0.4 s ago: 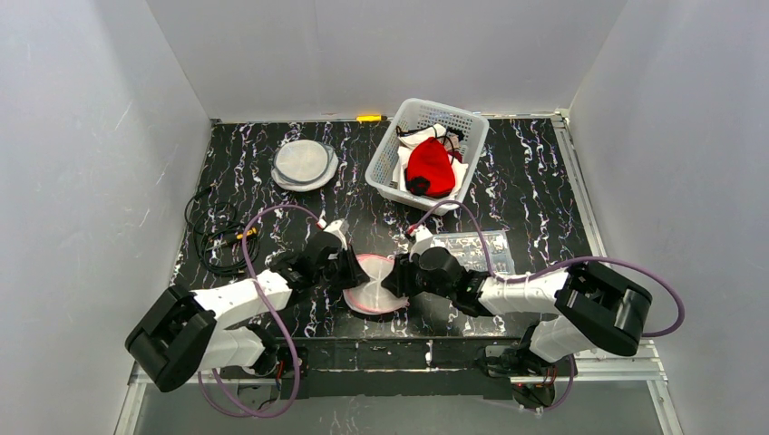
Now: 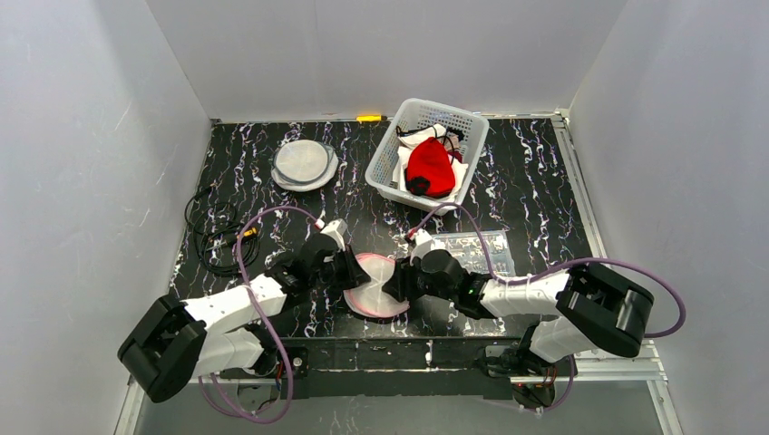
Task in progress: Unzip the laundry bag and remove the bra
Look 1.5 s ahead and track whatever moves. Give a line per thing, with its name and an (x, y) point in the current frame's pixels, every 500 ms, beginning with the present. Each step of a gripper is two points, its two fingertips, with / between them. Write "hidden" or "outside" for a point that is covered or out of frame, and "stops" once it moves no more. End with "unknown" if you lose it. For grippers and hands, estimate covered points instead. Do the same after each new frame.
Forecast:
robot's left gripper: (367, 277)/(369, 277) (355, 274)/(362, 273) (333, 285)/(343, 282) (304, 279)/(323, 272)
robot's right gripper: (383, 286)/(392, 282) (377, 277)/(398, 263) (406, 297)/(428, 285) (433, 257)/(461, 249)

